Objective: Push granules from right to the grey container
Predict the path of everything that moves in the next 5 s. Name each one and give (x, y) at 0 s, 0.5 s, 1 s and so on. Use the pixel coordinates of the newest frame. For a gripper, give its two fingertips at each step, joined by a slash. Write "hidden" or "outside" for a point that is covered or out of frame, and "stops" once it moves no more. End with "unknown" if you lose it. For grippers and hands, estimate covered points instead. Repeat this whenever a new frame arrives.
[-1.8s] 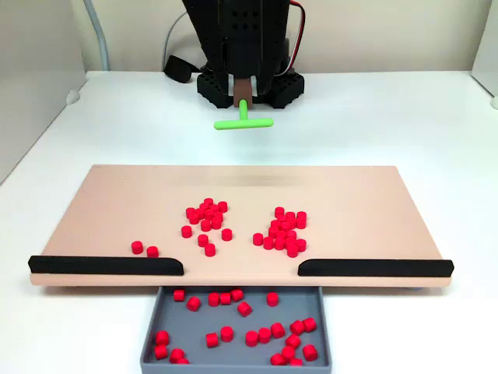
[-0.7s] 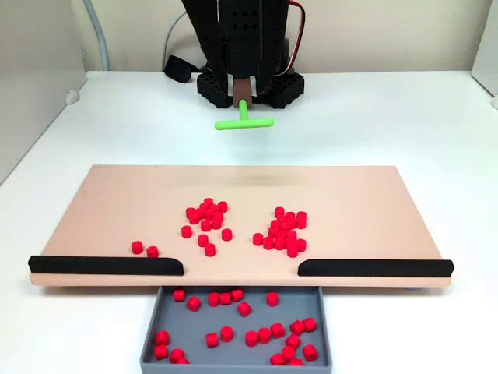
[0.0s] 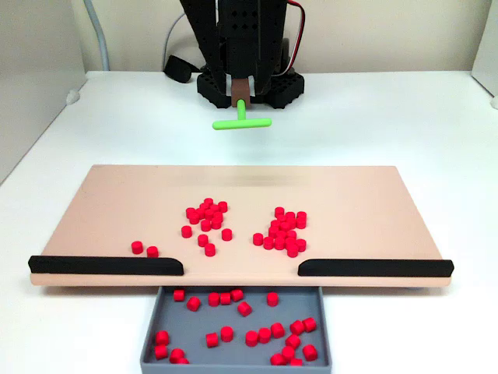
green T-shaped pusher with brown handle: (241, 106) (241, 106) (241, 106) (233, 112) (174, 117) (100, 128) (91, 156) (91, 183) (90, 208) (91, 229) (100, 231)
gripper: (229, 89)/(238, 89) (229, 89)/(238, 89) (225, 90)/(233, 90) (212, 89)/(221, 88) (147, 114)/(155, 111) (63, 124)/(70, 121) (54, 154)/(61, 149) (40, 194)/(47, 189) (44, 207)/(52, 201) (50, 228)/(58, 222) (59, 229)/(67, 222)

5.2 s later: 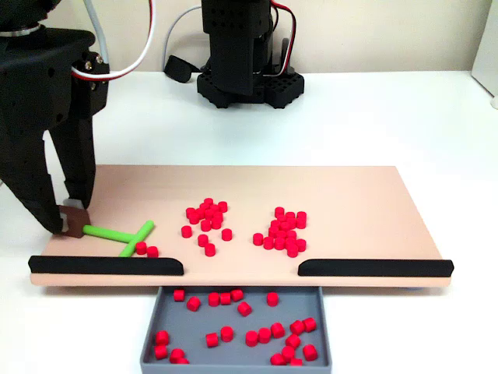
green T-shaped pusher with brown handle: (104, 232) (119, 235) (135, 237) (150, 239) (157, 241) (161, 242) (166, 245) (172, 249) (180, 255) (198, 265) (204, 184)
red granule: (141, 248) (156, 249) (174, 252) (189, 253) (199, 254) (202, 255) (207, 257) (215, 261) (226, 265) (230, 335) (230, 335)
red granule: (153, 252) (160, 256) (170, 259) (186, 261) (196, 262) (200, 263) (204, 264) (209, 277) (215, 298) (200, 326) (195, 325)
red granule: (187, 231) (187, 231) (187, 231) (200, 232) (208, 233) (212, 234) (218, 236) stops
red granule: (203, 241) (203, 241) (203, 241) (204, 241) (207, 241) (209, 241) (215, 243) (222, 245) (231, 247) stops
red granule: (210, 250) (210, 250) (210, 250) (210, 250) (210, 250) (210, 250) (212, 251) (220, 254) (231, 259) (254, 269) (254, 269)
red granule: (244, 309) (244, 309) (244, 309) (244, 309) (244, 309) (244, 309) (244, 309) (244, 309) (244, 309) (264, 319) (258, 316)
gripper: (63, 230)/(70, 224) (77, 233)/(83, 227) (92, 236)/(98, 229) (105, 238)/(110, 231) (114, 241)/(120, 233) (117, 242)/(122, 234) (121, 242)/(126, 236) (125, 244)/(132, 237) (137, 246)/(146, 240) (162, 249)/(174, 243) (187, 158)/(200, 158)

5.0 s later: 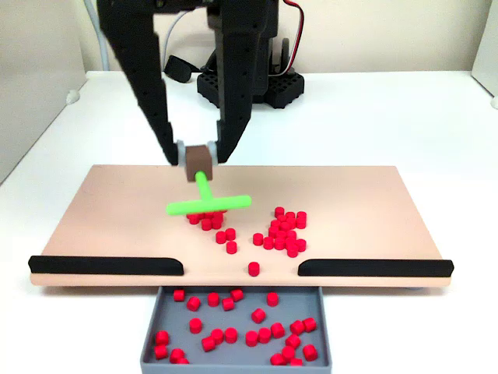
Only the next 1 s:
green T-shaped pusher with brown handle: (204, 184) (244, 110) (246, 94)
gripper: (187, 158)/(200, 158) (241, 81)/(252, 81) (234, 76)/(244, 77)

